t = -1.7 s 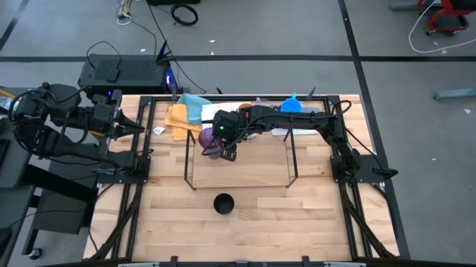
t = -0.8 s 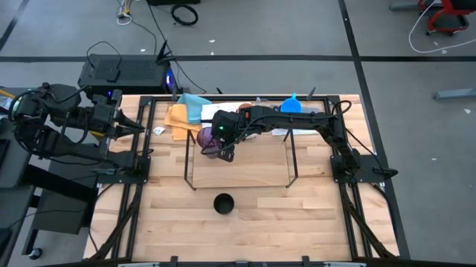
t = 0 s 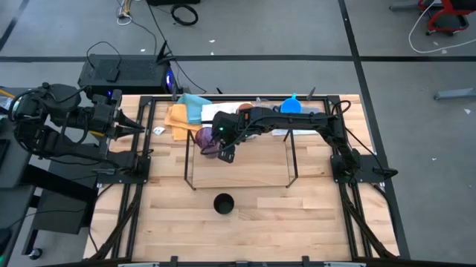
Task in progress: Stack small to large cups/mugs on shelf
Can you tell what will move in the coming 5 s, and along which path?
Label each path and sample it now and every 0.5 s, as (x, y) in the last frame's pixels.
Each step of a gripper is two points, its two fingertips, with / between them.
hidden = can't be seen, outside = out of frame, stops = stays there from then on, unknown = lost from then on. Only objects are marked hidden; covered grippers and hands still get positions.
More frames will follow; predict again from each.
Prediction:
robot's right gripper: (220, 148)/(223, 139) (234, 140)/(238, 131) (242, 128)/(247, 120) (243, 154)/(246, 144) (233, 174)/(235, 163) (222, 193)/(224, 182) (221, 193)/(225, 183) (226, 196)/(230, 185) (227, 195)/(231, 185) (228, 198)/(232, 188) (229, 200)/(233, 191)

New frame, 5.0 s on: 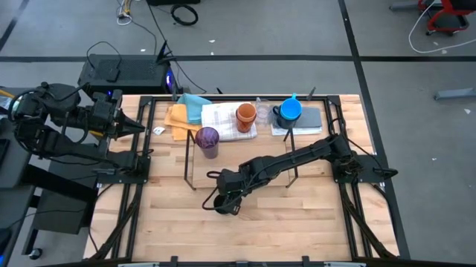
black cup: (224, 203) (224, 203) (224, 203) (226, 201) (230, 194) (234, 187) (234, 172) (234, 153) (234, 145) stops
robot's right gripper: (229, 200)/(233, 191) (226, 201)/(230, 192) (226, 200)/(230, 191) (224, 201)/(228, 193) (228, 202)/(228, 201) (237, 185)/(237, 185) (244, 140)/(244, 140) (244, 137)/(244, 137) stops

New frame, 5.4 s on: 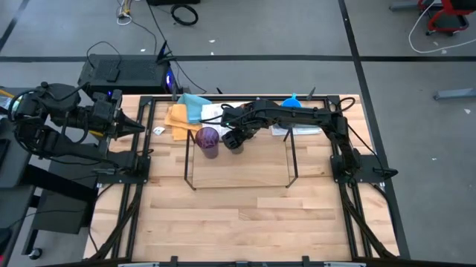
robot's left gripper: (147, 129)/(146, 131) (147, 129)/(146, 131) (147, 129)/(146, 131) (147, 129)/(146, 131) (147, 129)/(146, 131) (147, 129)/(146, 131) (147, 129)/(146, 131) (147, 129)/(146, 131) (148, 127)/(147, 129) (162, 113)/(162, 116) (205, 113)/(205, 114)
robot's right gripper: (239, 137)/(241, 135) (238, 137)/(241, 135) (237, 138)/(240, 136) (236, 139)/(241, 136) (233, 140)/(240, 136) (234, 133)/(241, 130) (240, 122)/(246, 118) (250, 127)/(254, 120) (246, 132)/(247, 124) (263, 120)/(263, 112) (280, 111)/(282, 103)

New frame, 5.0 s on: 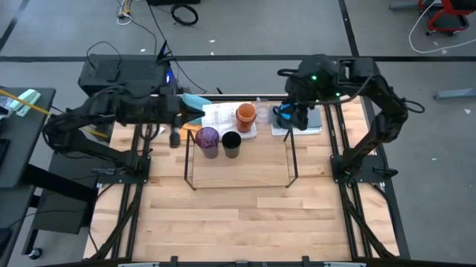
robot's right gripper: (280, 111)/(282, 103) (297, 86)/(303, 81) (300, 96)/(307, 93) (292, 96)/(298, 94) (291, 94)/(297, 92) (291, 95)/(297, 93) (293, 95)/(299, 94) (292, 95)/(299, 94) (295, 102)/(301, 99) (299, 112)/(303, 110) (300, 110)/(300, 109)

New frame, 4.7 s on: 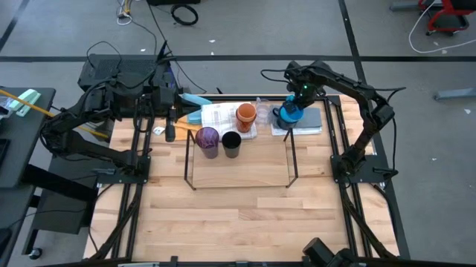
blue plastic mug: (292, 111) (291, 104) (282, 111) (266, 132) (261, 143) (260, 143) (258, 141) (257, 146) stops
robot's right gripper: (299, 110)/(300, 110) (299, 105)/(299, 105) (289, 106)/(289, 106) (275, 135)/(276, 135) (272, 147)/(272, 147) (271, 143)/(272, 143) (268, 141)/(268, 141) (266, 146)/(266, 146) (264, 146)/(266, 145) (262, 145)/(265, 144) (259, 142)/(262, 141)

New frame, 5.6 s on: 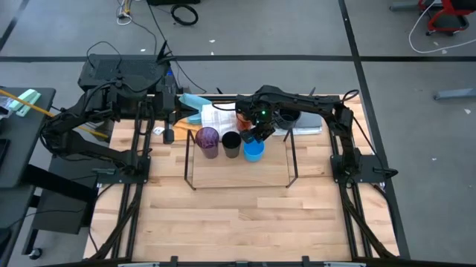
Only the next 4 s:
robot's right gripper: (258, 144)/(263, 141) (258, 138)/(264, 135) (260, 108)/(266, 106) (269, 96)/(275, 94) (271, 99)/(276, 97) (269, 101)/(274, 100) (266, 101)/(271, 99) (267, 106)/(272, 104) (267, 107)/(271, 106)

